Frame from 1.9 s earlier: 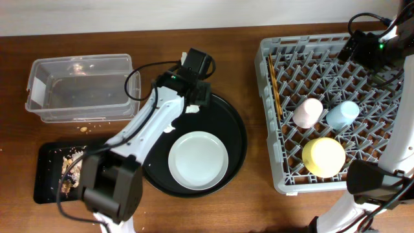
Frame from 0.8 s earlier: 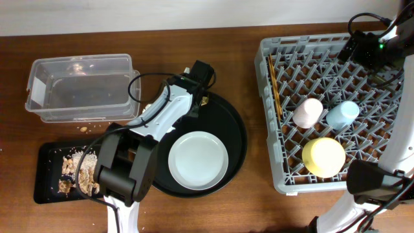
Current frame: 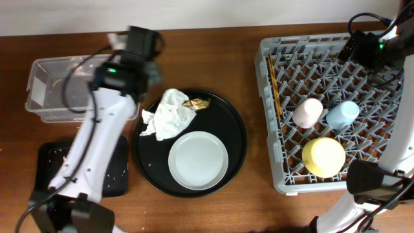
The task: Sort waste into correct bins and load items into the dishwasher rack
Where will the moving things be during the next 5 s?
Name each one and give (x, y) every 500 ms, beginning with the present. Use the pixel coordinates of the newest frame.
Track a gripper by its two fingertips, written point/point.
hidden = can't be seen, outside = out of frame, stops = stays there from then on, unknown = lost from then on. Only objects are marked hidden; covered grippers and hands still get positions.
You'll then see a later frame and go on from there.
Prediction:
small crumpled white napkin: (154, 124) (154, 124) hidden hidden hidden (163, 134) (170, 133) (175, 133) stops
robot's left gripper: (135, 71)/(135, 71) (142, 78)/(158, 74) (161, 125)/(178, 122) (166, 126)/(173, 125) (170, 128)/(171, 128) (170, 124)/(170, 124) (169, 119)/(169, 119) (155, 128)/(180, 121) (149, 140)/(166, 130) (158, 142)/(173, 132) (169, 138)/(169, 138)

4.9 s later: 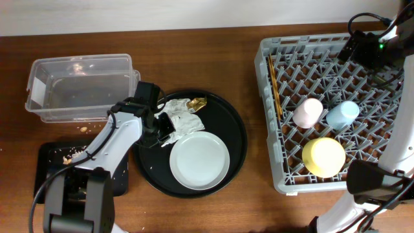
large crumpled white napkin: (180, 119) (171, 120) (157, 97) (115, 85) (98, 91) stops
robot's left gripper: (168, 138)/(169, 137) (164, 125)/(164, 125) (147, 80)/(147, 80) (85, 52)/(85, 52) (74, 73)/(94, 49) (159, 114)/(189, 107) (169, 137)/(191, 130) (177, 133)/(177, 133) (174, 109)/(174, 109) (168, 124)/(181, 119) (174, 133)/(178, 132)

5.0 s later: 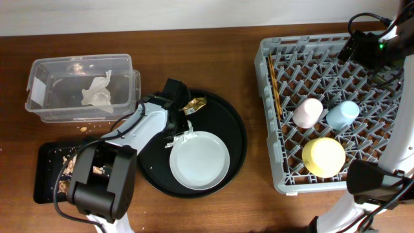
small crumpled white napkin: (181, 134) (178, 124) (148, 113) (118, 102) stops
gold foil wrapper: (188, 109) (188, 109) (188, 109) (188, 109) (188, 109) (188, 109) (188, 109) (190, 109) (181, 104) hidden hidden
robot's left gripper: (174, 133)/(178, 132) (172, 117)/(172, 117) (110, 78)/(110, 78) (86, 85)/(96, 75) (79, 89)/(100, 69) (163, 87)/(194, 89) (168, 103)/(195, 112) (174, 112)/(190, 121) (174, 113)/(174, 113) (139, 76)/(139, 76) (93, 90)/(101, 76)

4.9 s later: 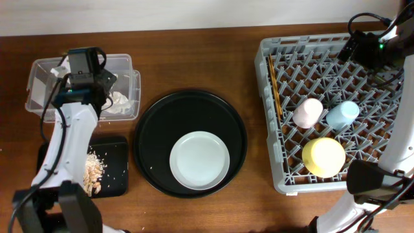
robot's left gripper: (97, 84)/(100, 80) (92, 101)/(105, 78) (73, 163)/(87, 130) (64, 203)/(74, 163) (50, 218)/(52, 176) (50, 218)/(52, 176) (52, 216)/(55, 176) stops
robot's right gripper: (340, 58)/(373, 79) (340, 58)/(373, 79) (340, 58)/(373, 79) (340, 58)/(373, 79) (340, 58)/(373, 79) (340, 58)/(373, 79) (318, 53)/(343, 72) (319, 87)/(353, 100) (301, 124)/(337, 130) (230, 143)/(262, 134) (218, 150)/(234, 143)

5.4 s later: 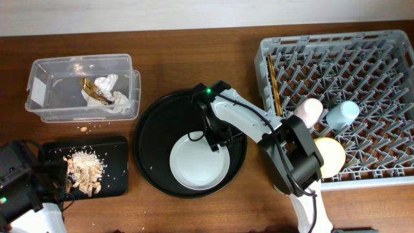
pale grey plate: (199, 161) (199, 161) (241, 106) (283, 61) (302, 55) (287, 65) (279, 62) stops
robot's right gripper: (220, 150)/(233, 145) (222, 148)/(224, 147) (235, 115)/(236, 115) (330, 64)/(330, 64) (333, 60)/(333, 60) (313, 68)/(313, 68) (282, 74)/(311, 76) (298, 101)/(342, 108) (294, 146)/(336, 152) (291, 140)/(331, 143) (290, 136)/(326, 133)

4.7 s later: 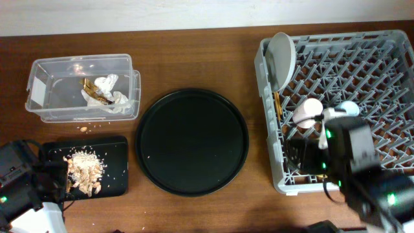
robot's left gripper: (53, 217)/(57, 176) (53, 217)/(57, 176) (53, 217)/(57, 176) (53, 217)/(57, 176) (53, 217)/(57, 176) (58, 216)/(65, 175) (97, 164)/(127, 146) (104, 148)/(135, 141) (98, 152)/(134, 147) stops
robot's right gripper: (289, 144)/(327, 146) (294, 136)/(328, 133) (304, 136)/(336, 140) (301, 139)/(336, 140) stops

